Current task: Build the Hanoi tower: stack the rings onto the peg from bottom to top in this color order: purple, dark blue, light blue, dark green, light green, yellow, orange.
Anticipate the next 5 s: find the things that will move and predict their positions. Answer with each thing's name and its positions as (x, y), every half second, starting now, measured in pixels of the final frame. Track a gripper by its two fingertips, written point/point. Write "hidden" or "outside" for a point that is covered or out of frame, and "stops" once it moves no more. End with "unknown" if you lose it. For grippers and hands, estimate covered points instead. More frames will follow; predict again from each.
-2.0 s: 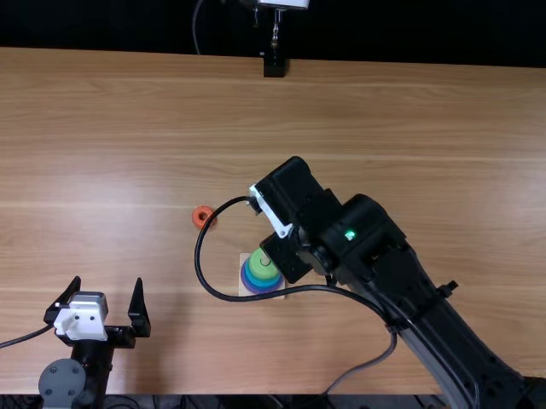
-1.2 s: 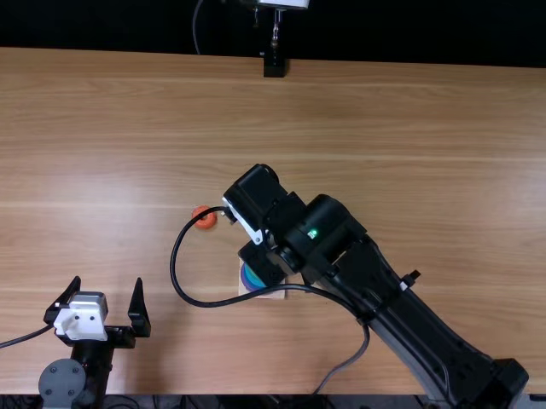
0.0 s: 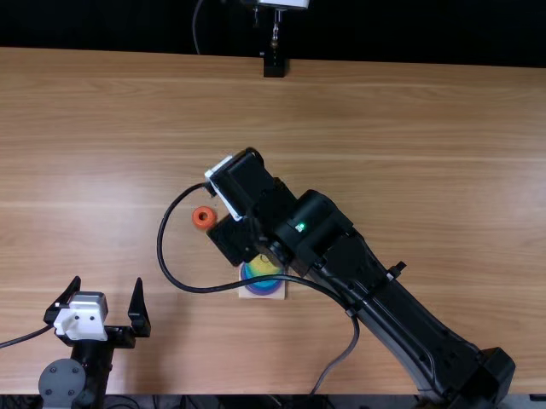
robot's left gripper: (83, 277)/(141, 279) (83, 277)/(141, 279) (83, 277)/(141, 279) (83, 277)/(141, 279) (83, 277)/(141, 279) (83, 277)/(141, 279) (83, 277)/(141, 279) (83, 277)/(141, 279) (82, 277)/(140, 279) (81, 278)/(139, 279) (93, 216)/(156, 223)
robot's right gripper: (219, 233)/(258, 198) (322, 120)/(388, 103) (423, 207)/(491, 211) (421, 262)/(481, 271) (412, 272)/(471, 278) stops

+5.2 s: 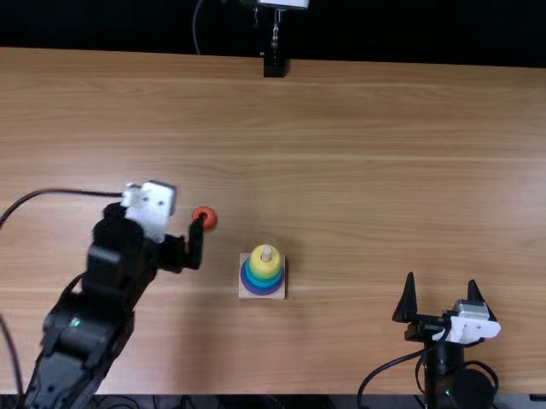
orange ring: (204, 217) hidden hidden hidden hidden hidden hidden (191, 226) hidden hidden hidden
robot's left gripper: (146, 199)/(203, 214) (184, 180)/(232, 201) (181, 195)/(222, 219) (176, 209)/(217, 233) (177, 208)/(217, 233) (181, 198)/(222, 223) (188, 204)/(214, 220) (185, 218)/(204, 229) (191, 215)/(214, 230) (231, 233)/(254, 250) (253, 230)/(276, 247)

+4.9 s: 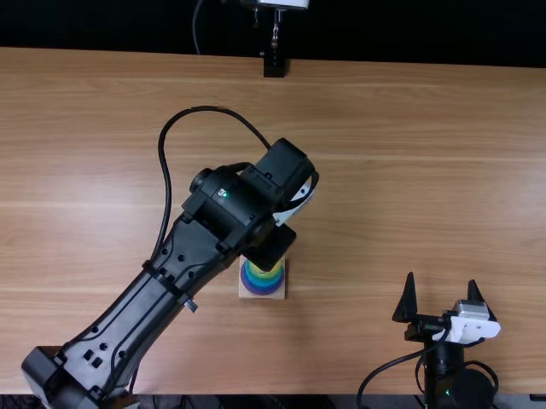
robot's left gripper: (250, 231)/(273, 248) (258, 230)/(281, 247) (261, 234)/(283, 251) (257, 240)/(279, 258) (258, 242)/(279, 259) (256, 247)/(285, 270) (256, 151)/(304, 179) (86, 175)/(155, 186) (85, 257)/(146, 264) (89, 272)/(147, 277) (87, 271)/(146, 276)

